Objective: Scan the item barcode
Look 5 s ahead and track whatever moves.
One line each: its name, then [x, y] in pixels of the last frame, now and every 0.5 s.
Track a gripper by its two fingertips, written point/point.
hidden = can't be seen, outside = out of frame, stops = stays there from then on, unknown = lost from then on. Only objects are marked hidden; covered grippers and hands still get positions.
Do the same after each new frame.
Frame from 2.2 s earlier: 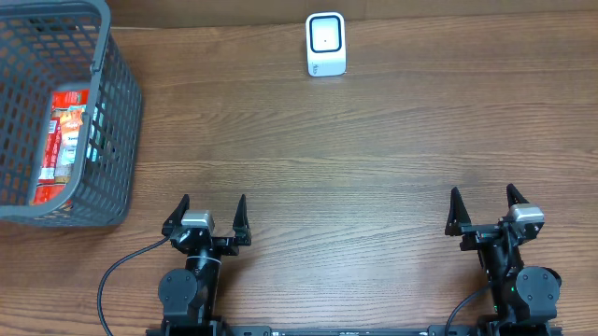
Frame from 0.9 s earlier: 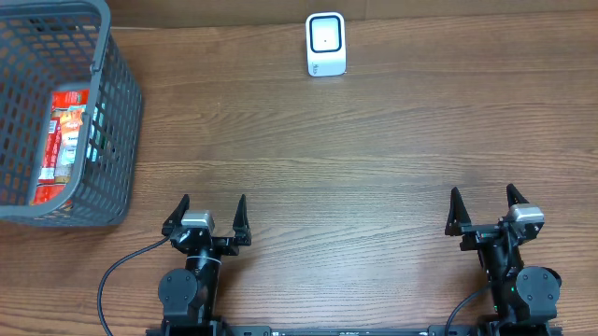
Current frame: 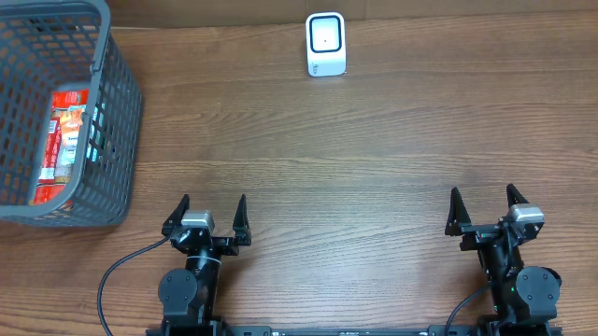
robot's left gripper: [192, 197]/[240, 198] [192, 197]/[240, 198] [192, 197]/[240, 198] [187, 203]/[236, 203] [186, 201]/[238, 202] [230, 176]/[238, 176] [226, 179]/[231, 178] [206, 191]/[246, 180] [206, 196]/[250, 183] [201, 182]/[246, 169] [194, 173]/[240, 160]

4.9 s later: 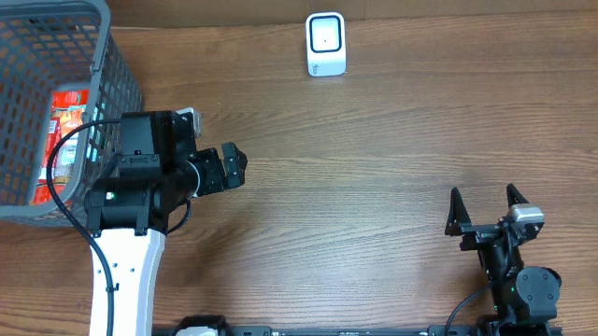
robot's left gripper: [195, 173]/[242, 161] [186, 170]/[234, 156] [162, 174]/[210, 155] [157, 179]/[204, 158] [157, 177]/[203, 157] [156, 175]/[203, 155] [156, 175]/[203, 155] [156, 176]/[203, 155] [159, 177]/[205, 157] [158, 176]/[204, 156] [153, 175]/[200, 154]

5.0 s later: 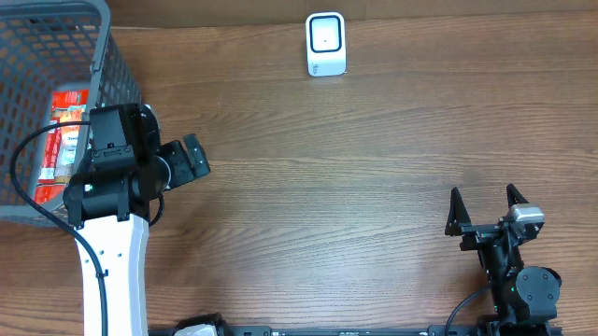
teal plastic packet: [83, 137] hidden [83, 137] [83, 137] [83, 137] [83, 137] [83, 137] [83, 137] [83, 137] [75, 128] [61, 101]
robot's left gripper: [153, 175]/[200, 154] [133, 135]/[184, 116] [6, 61]/[72, 35] outside/[50, 88] [25, 122]/[70, 102] [54, 137]/[92, 117] [76, 138]/[111, 121] [79, 140]/[116, 125] [88, 140]/[112, 131] [88, 139]/[108, 132] [30, 96]/[55, 86]

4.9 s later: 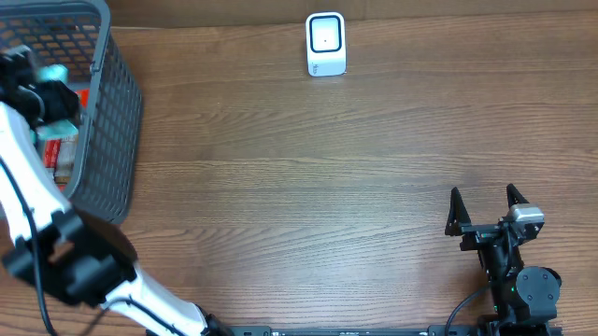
teal plastic packet: [54, 103] [88, 94] [140, 93] [260, 121] [379, 150] [391, 164] [406, 173] [415, 176] stops
robot's left gripper: [50, 110]/[73, 101] outside/[28, 63] [145, 88]/[174, 82] [304, 113]/[332, 119] [365, 148]/[389, 157] [375, 163]/[398, 171] [396, 171]/[418, 179] [405, 175]/[427, 186] [403, 175]/[425, 185] [395, 173]/[431, 191] [388, 160]/[431, 177]

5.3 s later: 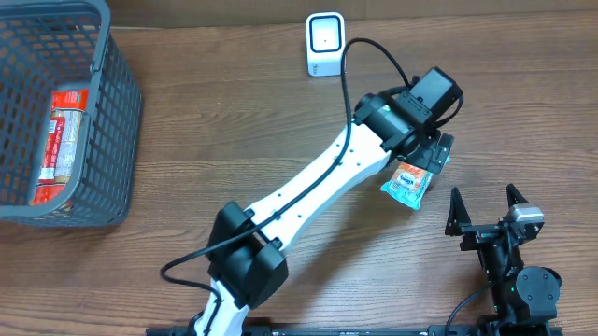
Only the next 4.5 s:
robot's left gripper: [388, 140]/[436, 157] [391, 143]/[420, 154] [403, 164]/[419, 171] [399, 167]/[420, 177] [399, 165]/[416, 173] [398, 165]/[414, 172] [407, 168]/[407, 168] [408, 154]/[408, 154] [339, 131]/[339, 131] [320, 138]/[320, 138]

